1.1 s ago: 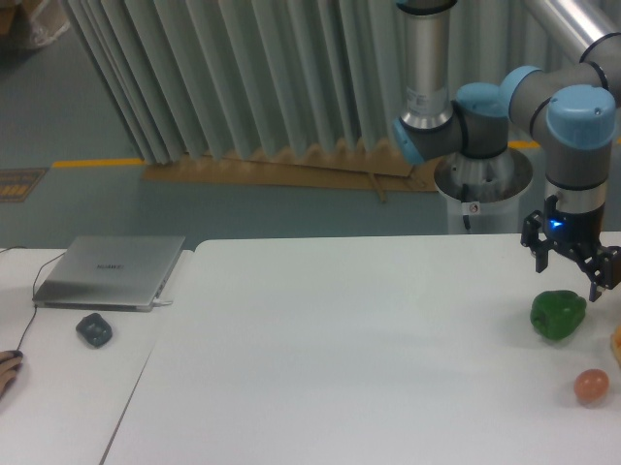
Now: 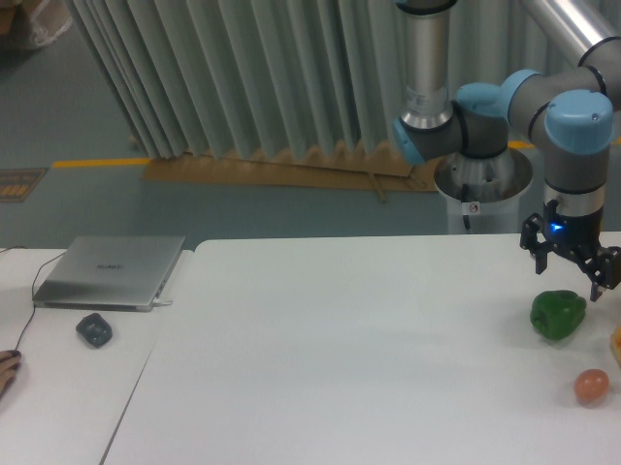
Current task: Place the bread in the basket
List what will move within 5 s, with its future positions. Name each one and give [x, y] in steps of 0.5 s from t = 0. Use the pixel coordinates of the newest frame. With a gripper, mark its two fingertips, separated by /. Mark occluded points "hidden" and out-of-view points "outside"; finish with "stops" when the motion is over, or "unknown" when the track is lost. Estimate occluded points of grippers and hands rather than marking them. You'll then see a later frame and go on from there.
golden-brown bread: [618, 346] [618, 346] [618, 346] [618, 346] [618, 346] [618, 346] [619, 349] [619, 347] [619, 337] [617, 314] hidden
gripper: [595, 300]/[543, 275] [598, 298]/[546, 273] [588, 294]/[537, 270] [604, 303]/[555, 276] outside/[596, 302] outside/[604, 328] outside outside outside outside outside

